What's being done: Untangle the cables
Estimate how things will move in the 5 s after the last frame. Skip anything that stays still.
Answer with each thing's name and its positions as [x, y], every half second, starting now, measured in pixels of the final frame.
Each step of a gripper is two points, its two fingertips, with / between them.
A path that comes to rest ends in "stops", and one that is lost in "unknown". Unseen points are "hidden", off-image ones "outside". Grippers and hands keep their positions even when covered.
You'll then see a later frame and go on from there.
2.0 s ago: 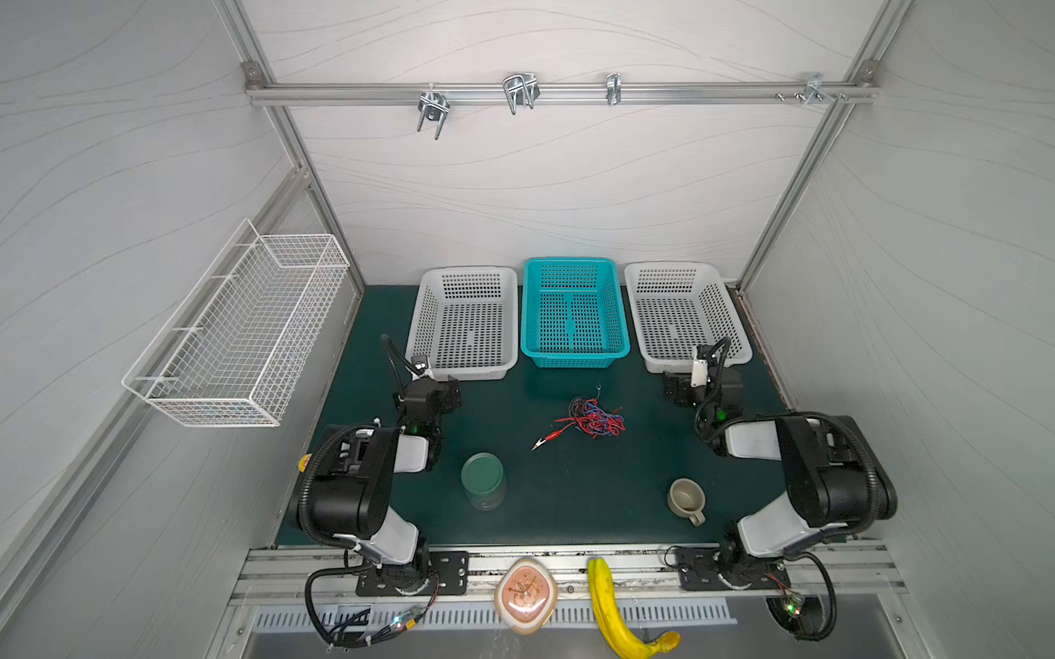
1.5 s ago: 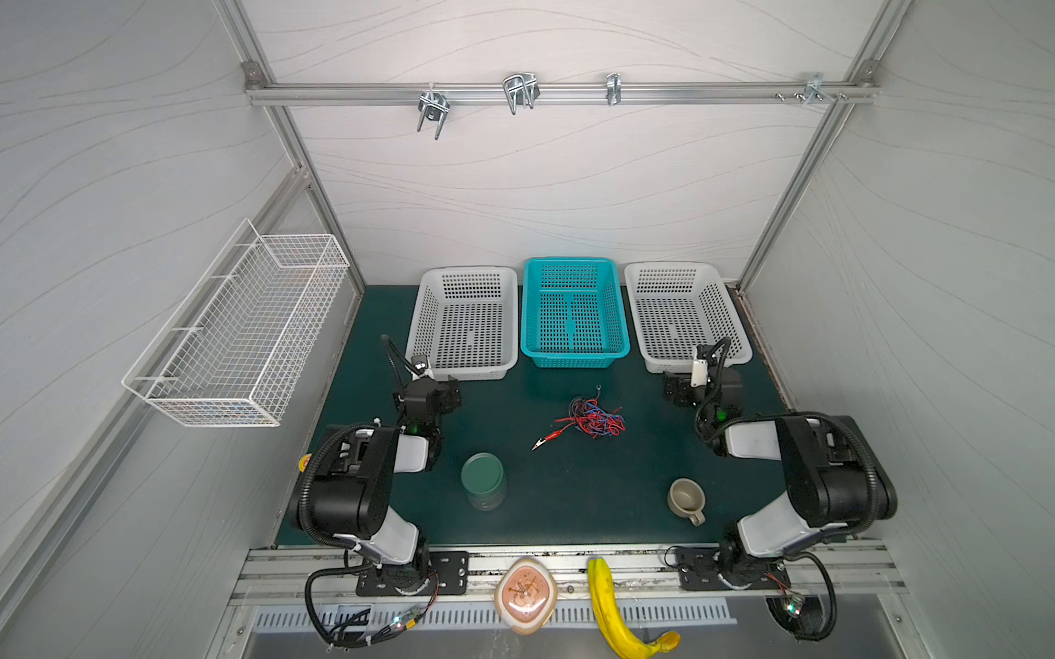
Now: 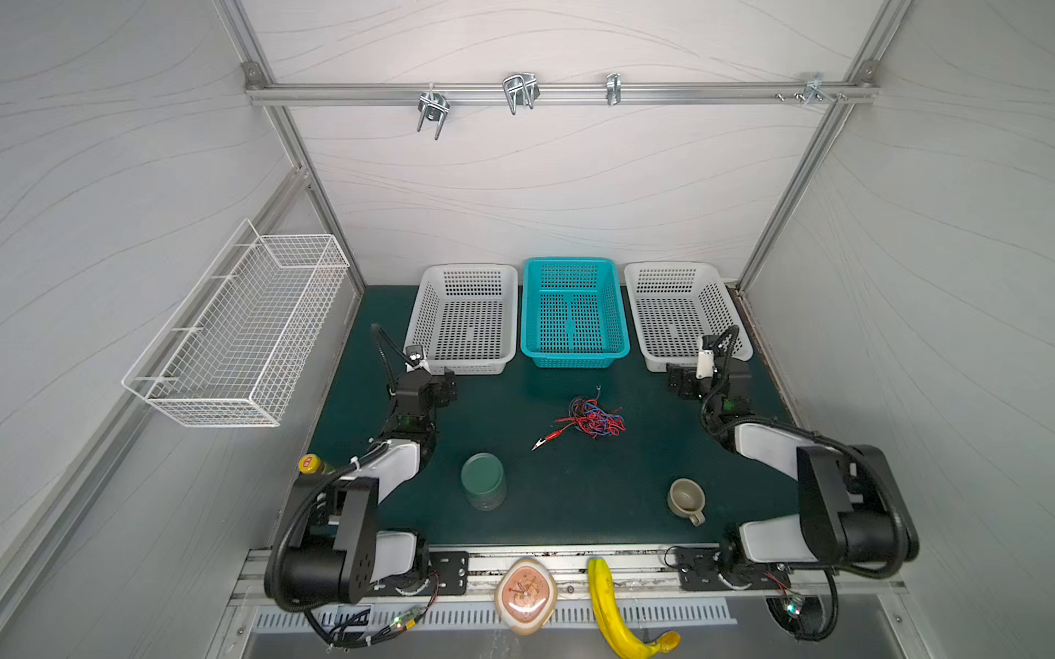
long red cable: [595, 418] [595, 418] [595, 418] [595, 418] [590, 417] [580, 411] [579, 393] [576, 389] stops
red lead with alligator clips: [570, 427] [570, 427] [570, 427] [570, 427] [567, 427] [558, 421] [565, 408] [566, 403] stops
blue cable: [597, 414] [597, 414] [597, 414] [597, 414] [592, 412] [582, 407] [581, 389] [578, 382] [588, 377] [603, 377] [626, 377]
blue cable: [598, 418] [598, 418] [598, 418] [598, 418] [592, 417] [580, 412] [578, 394] [574, 389] [573, 384] [570, 379] [567, 379]
black cable: [590, 417] [590, 417] [590, 417] [590, 417] [587, 417] [577, 411] [575, 398] [572, 394] stops
left gripper: [448, 372]/[455, 392] [445, 379]/[452, 399] [503, 377]/[506, 400] [562, 400]/[560, 420] [570, 404]/[565, 422] [564, 408]/[563, 416] [567, 403]/[565, 411] [567, 399]/[565, 408] [562, 397]/[561, 404] [555, 396]/[556, 403] [550, 394]/[551, 401]
right gripper: [669, 367]/[669, 387] [663, 377]/[661, 397] [631, 377]/[635, 397] [602, 400]/[610, 418] [588, 404]/[595, 417] [588, 399]/[591, 408] [583, 383]/[584, 391] [579, 375]/[581, 384] [603, 373]/[605, 381] [647, 379]/[649, 385] [680, 382]/[682, 389]

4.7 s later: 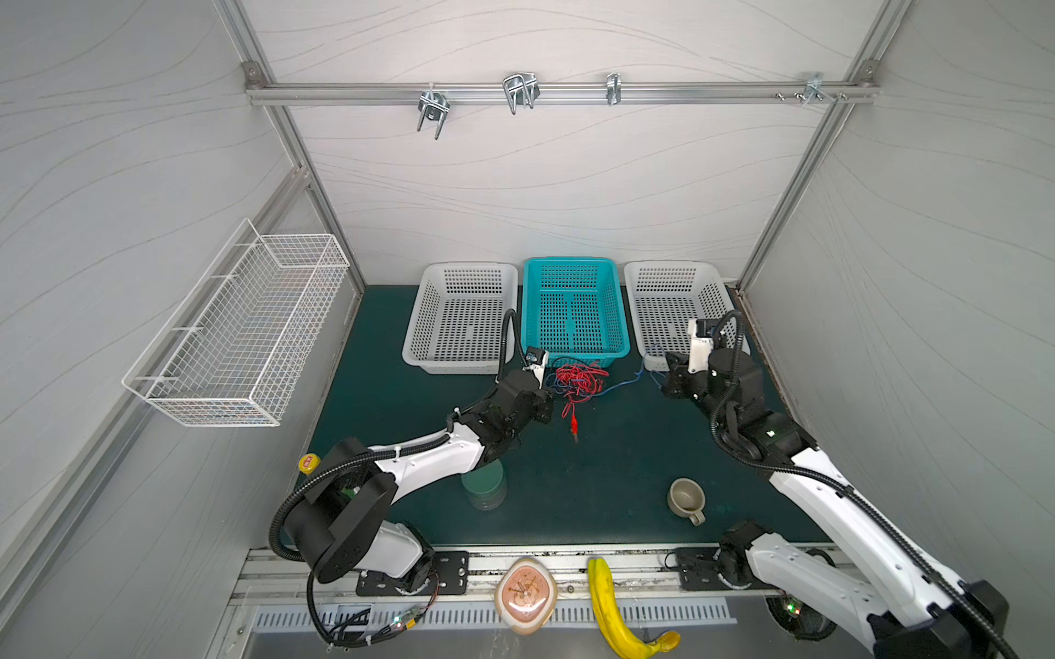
long red cable: [579, 382] [579, 381] [570, 385] [547, 395] [549, 395] [549, 395] [549, 394] [549, 389] [545, 391] [543, 391] [553, 396]
red lead with alligator clips: [574, 400] [573, 398] [561, 402] [532, 415] stops
blue cable: [608, 377] [638, 377] [639, 381] [597, 389] [595, 389] [591, 392] [585, 392] [581, 392] [612, 380] [644, 363] [654, 339]
blue cable: [569, 377] [566, 380] [558, 386] [542, 394] [542, 394] [542, 394] [543, 393] [544, 390] [541, 390] [539, 390] [547, 396]
black cable: [570, 389] [568, 389] [560, 393] [542, 402] [542, 402] [542, 402] [542, 401] [542, 399] [539, 400] [537, 400] [545, 405]
right gripper: [664, 381]/[666, 387] [691, 384]/[693, 390] [702, 377]/[704, 389] [691, 354]/[691, 382] [602, 386]/[608, 405] [583, 402]/[591, 417] [574, 403]/[579, 414] [573, 397]/[577, 404] [612, 396]/[615, 403] [648, 391]/[650, 398] [654, 358]/[656, 366]

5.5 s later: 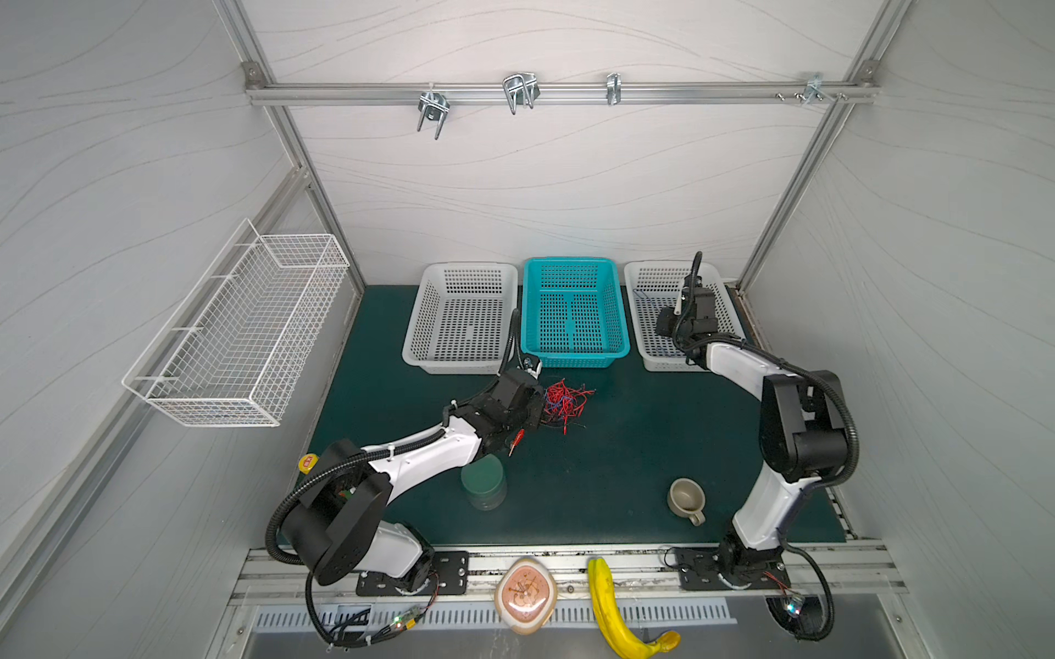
long red cable: [564, 404] [564, 404] [565, 405] [564, 404] [562, 403] [561, 402] [562, 404] [564, 404] [563, 405] [562, 407] [587, 403]
red lead with alligator clips: [537, 420] [537, 420] [539, 419] [540, 418] [539, 418] [537, 418] [537, 418] [538, 418] [542, 415] [546, 412] [569, 408]
blue cable: [556, 404] [556, 404] [559, 404] [562, 404] [560, 404] [560, 404] [560, 404] [560, 404] [561, 404] [562, 405] [577, 397]
right gripper: [658, 321]/[659, 329] [641, 326]/[645, 345] [605, 363]/[613, 382] [579, 395]/[587, 412] [569, 397]/[577, 413] [565, 399]/[572, 412] [566, 401]/[572, 412] [570, 404]/[573, 412] [569, 403]/[572, 410] [567, 402]/[570, 409] [601, 398]/[604, 404]

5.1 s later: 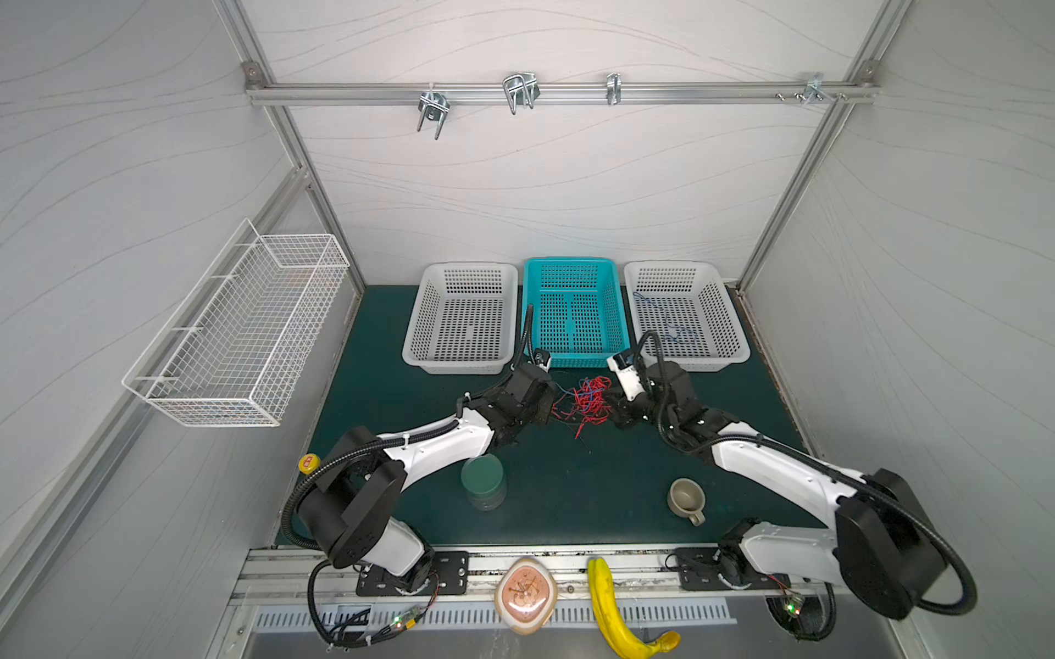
long red cable: [590, 402] [602, 403] [593, 406] [581, 410] [583, 415] [591, 422] stops
blue cable: [579, 395] [586, 393] [578, 393] [567, 393] [567, 394] [572, 394] [588, 394] [602, 394] stops
right gripper: [605, 397]/[608, 404] [618, 396]/[621, 405] [605, 394]/[609, 407] [578, 386]/[586, 402] [564, 384]/[571, 395] [568, 380]/[572, 387] [580, 368]/[583, 374] [590, 358]/[593, 364] stops

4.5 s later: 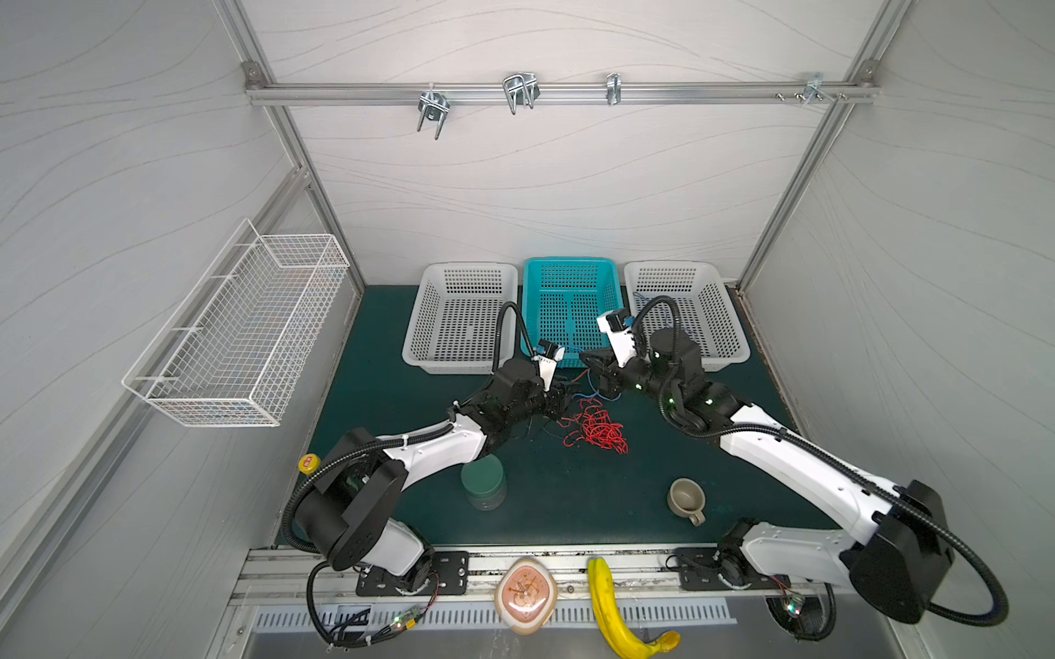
red lead with alligator clips: [579, 397] [580, 395] [623, 390] [614, 387] [604, 383] [592, 380] [581, 381] [578, 387] [587, 388] [602, 385] [605, 387]
blue cable: [597, 389] [602, 387] [659, 402] [667, 407] [675, 412] [680, 414] [681, 411] [670, 408] [649, 395] [642, 381] [637, 377]
left gripper: [570, 386]/[565, 402] [569, 382]/[567, 390] [547, 374]/[549, 381] [521, 363]/[524, 369] [494, 352]/[498, 358] [472, 344]/[477, 349] [461, 334]/[466, 339] [474, 333]/[479, 338] [522, 358]/[525, 365] [565, 377]/[565, 385] [582, 386]/[580, 394]
right gripper: [582, 354]/[585, 361] [588, 353]/[592, 359] [648, 374]/[649, 382] [659, 383]/[661, 391] [671, 392]/[672, 400] [681, 398]/[683, 406] [689, 397]/[691, 406] [682, 390]/[684, 398] [660, 375]/[662, 383] [647, 363]/[649, 371] [642, 359]/[644, 367]

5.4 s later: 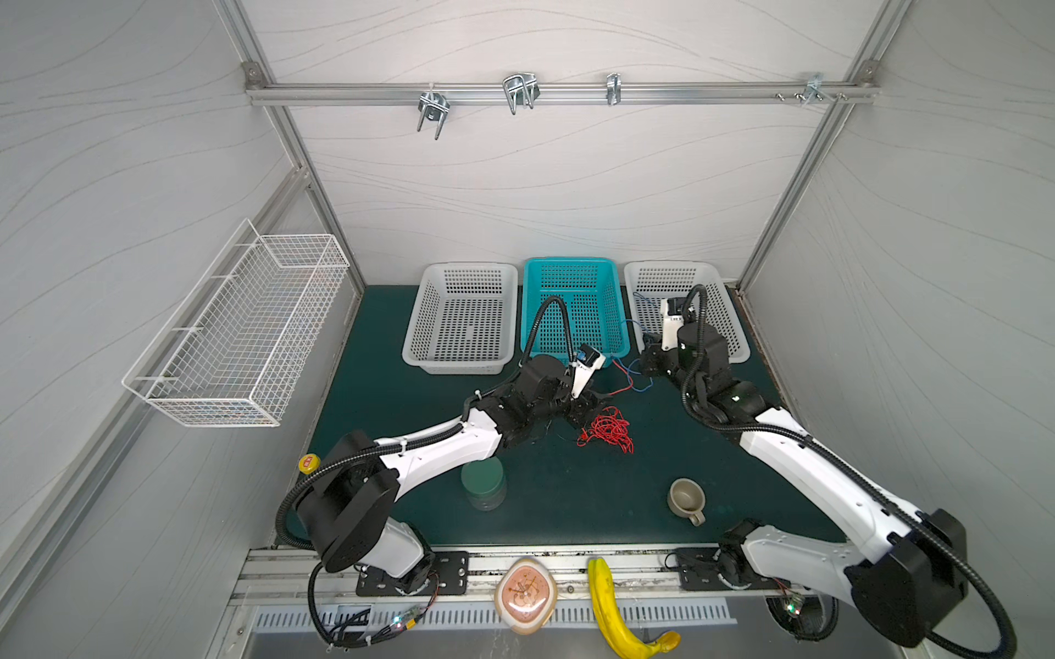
red lead with alligator clips: [608, 386] [607, 388] [605, 390] [592, 397] [577, 405] [563, 410] [553, 410] [546, 384] [508, 334] [484, 328] [488, 341]
blue cable: [631, 374] [630, 378] [628, 383] [646, 368] [669, 348] [684, 337] [687, 341] [692, 341] stops
left gripper: [597, 397]/[593, 405] [600, 396]/[596, 404] [603, 394]/[599, 402] [590, 394]/[587, 402] [572, 394]/[570, 402] [563, 389]/[561, 397] [565, 378]/[564, 386] [562, 341]/[560, 349] [518, 277]/[518, 285] [494, 285]/[497, 291] [490, 325]/[496, 326]
right gripper: [638, 356]/[640, 364] [635, 359]/[637, 367] [632, 362]/[634, 370] [647, 350]/[648, 359] [666, 335]/[668, 344] [669, 328]/[672, 338] [649, 331]/[652, 349] [626, 351]/[633, 371] [615, 361]/[623, 381] [604, 367]/[613, 387] [600, 372]/[608, 392]

